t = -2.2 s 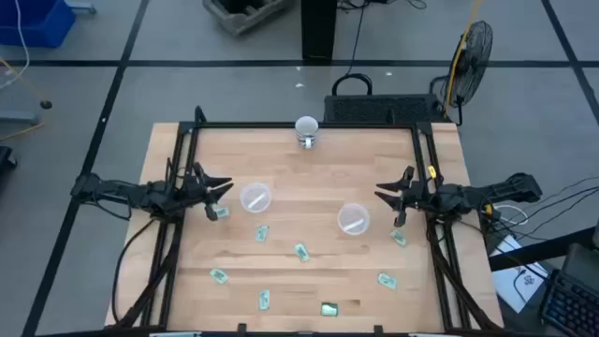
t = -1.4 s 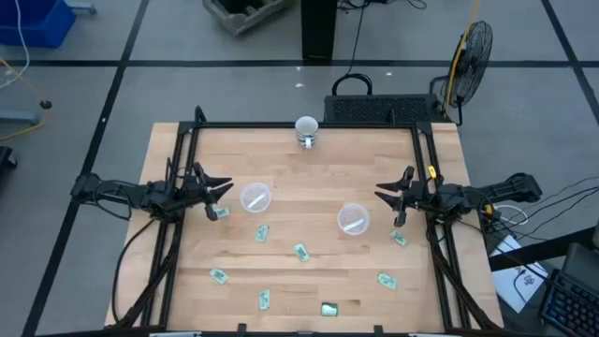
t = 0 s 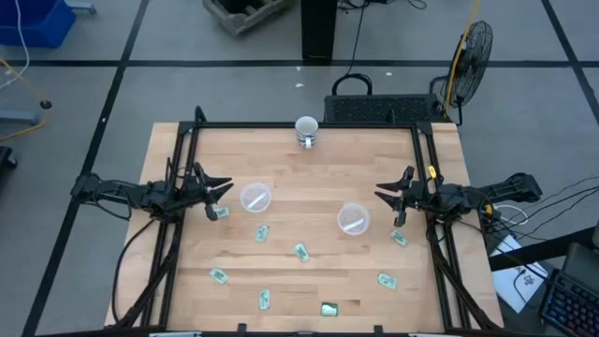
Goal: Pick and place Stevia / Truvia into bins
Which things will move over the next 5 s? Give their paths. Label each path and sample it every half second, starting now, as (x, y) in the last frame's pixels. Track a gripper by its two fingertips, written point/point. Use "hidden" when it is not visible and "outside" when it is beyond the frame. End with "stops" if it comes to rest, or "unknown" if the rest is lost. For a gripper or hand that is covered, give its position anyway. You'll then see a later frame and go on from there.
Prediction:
robot's left gripper: (232, 180)/(233, 184) (232, 179)/(233, 184) (232, 179)/(233, 184) (229, 173)/(231, 178) (229, 174)/(231, 179) (226, 169)/(228, 172) (211, 172)/(214, 176) (221, 208)/(224, 212) (227, 210)/(229, 214) (225, 212)/(226, 212) (237, 210)/(237, 210)

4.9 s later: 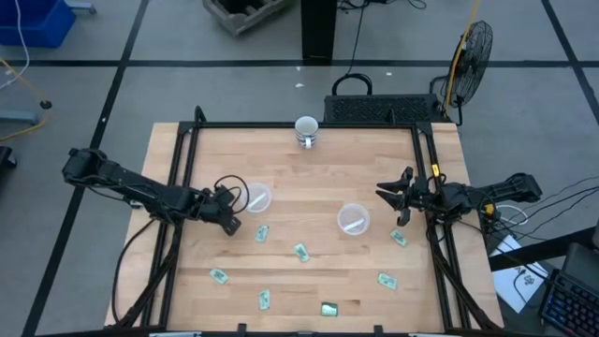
robot's left gripper: (234, 212)/(234, 212) (256, 191)/(256, 192) (260, 194)/(260, 194) (263, 199)/(264, 200) (264, 201)/(265, 202) (276, 190)/(276, 192) (281, 192)/(282, 193) (286, 190)/(287, 192) (288, 189)/(288, 190) (290, 187)/(291, 188) (290, 182)/(291, 184)
robot's right gripper: (376, 192)/(377, 186) (377, 191)/(378, 185) (377, 191)/(378, 185) (377, 191)/(378, 185) (377, 191)/(378, 185) (380, 207)/(379, 200) (405, 227)/(406, 222) (401, 234)/(402, 229) (394, 230)/(396, 225) (395, 234)/(396, 229) (392, 229)/(392, 229)

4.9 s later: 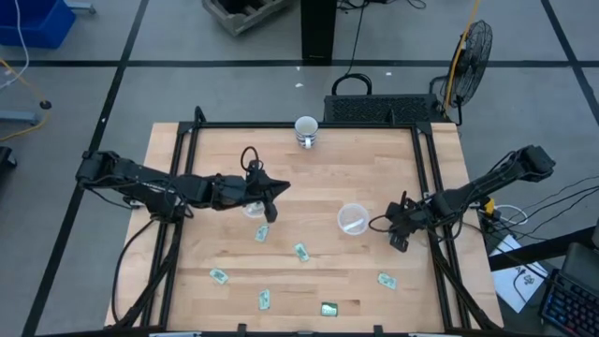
green sweetener packet: (394, 239) (377, 242) (355, 218) hidden hidden hidden hidden hidden (353, 222) hidden hidden
robot's left gripper: (290, 183)/(291, 184) (290, 182)/(290, 184) (290, 181)/(291, 183) (290, 182)/(291, 183) (290, 182)/(291, 183) (290, 182)/(291, 183) (290, 182)/(291, 183) (290, 182)/(291, 183) (291, 183)/(291, 185) (287, 225)/(287, 227) (279, 254)/(279, 256)
robot's right gripper: (393, 230)/(394, 229) (370, 236)/(370, 236) (352, 207)/(352, 207) (354, 205)/(354, 205) (348, 214)/(348, 214) (347, 215)/(347, 215) (349, 213)/(349, 213) (348, 216)/(350, 212) (347, 220)/(348, 216) (329, 238)/(328, 233) (324, 247)/(322, 238)

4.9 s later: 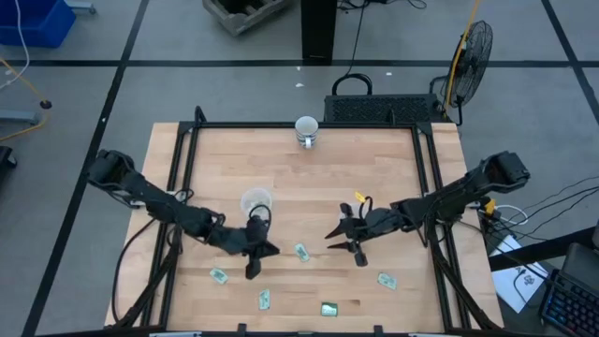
robot's left gripper: (279, 251)/(279, 253) (269, 254)/(270, 258) (263, 244)/(265, 250) (264, 237)/(266, 242) (262, 230)/(264, 235) (259, 231)/(262, 235) (261, 235)/(261, 236) (273, 235)/(273, 235) (246, 204)/(246, 204) (261, 213)/(261, 214) (252, 209)/(253, 210)

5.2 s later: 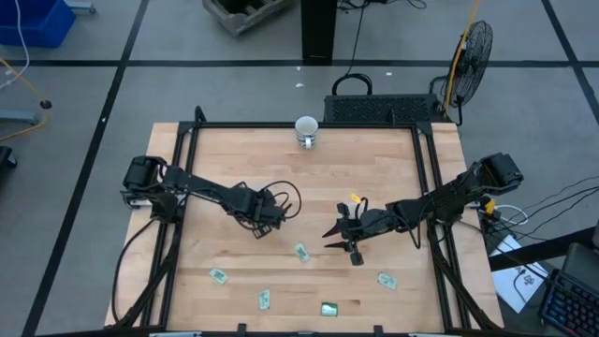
green sweetener packet: (301, 252) (301, 252) (301, 252) (301, 252) (301, 252) (301, 252) (301, 252) (299, 250) (298, 249) (310, 232) (352, 210)
robot's left gripper: (252, 208)/(253, 210) (259, 215)/(260, 220) (268, 209)/(270, 213) (273, 197)/(275, 200) (276, 198)/(276, 198) (279, 198)/(281, 200) stops
robot's right gripper: (323, 245)/(322, 237) (323, 245)/(322, 237) (323, 245)/(322, 237) (321, 270)/(317, 261) (299, 265)/(298, 257) (302, 262)/(301, 254) (300, 264)/(299, 256) (301, 256)/(300, 249) (301, 251)/(301, 251) (316, 232)/(316, 232) (359, 212)/(359, 212)

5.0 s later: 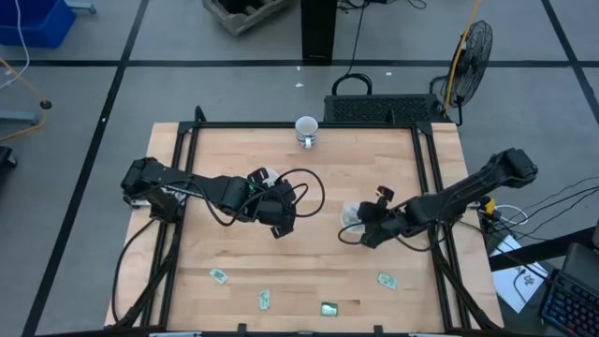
robot's left gripper: (284, 197)/(285, 199) (284, 197)/(285, 199) (282, 201)/(283, 203) (243, 225)/(244, 227) (195, 262)/(197, 264) (211, 264)/(214, 269) (212, 266)/(217, 273) (218, 265)/(218, 265) (253, 217)/(254, 218) (263, 177)/(264, 178) (265, 178)/(266, 179)
robot's right gripper: (359, 212)/(359, 212) (357, 223)/(357, 223) (352, 226)/(354, 220) (342, 218)/(342, 212) (343, 220)/(344, 215) (337, 219)/(338, 213) (337, 219)/(337, 213) (336, 219)/(336, 213) (334, 214)/(334, 207) stops

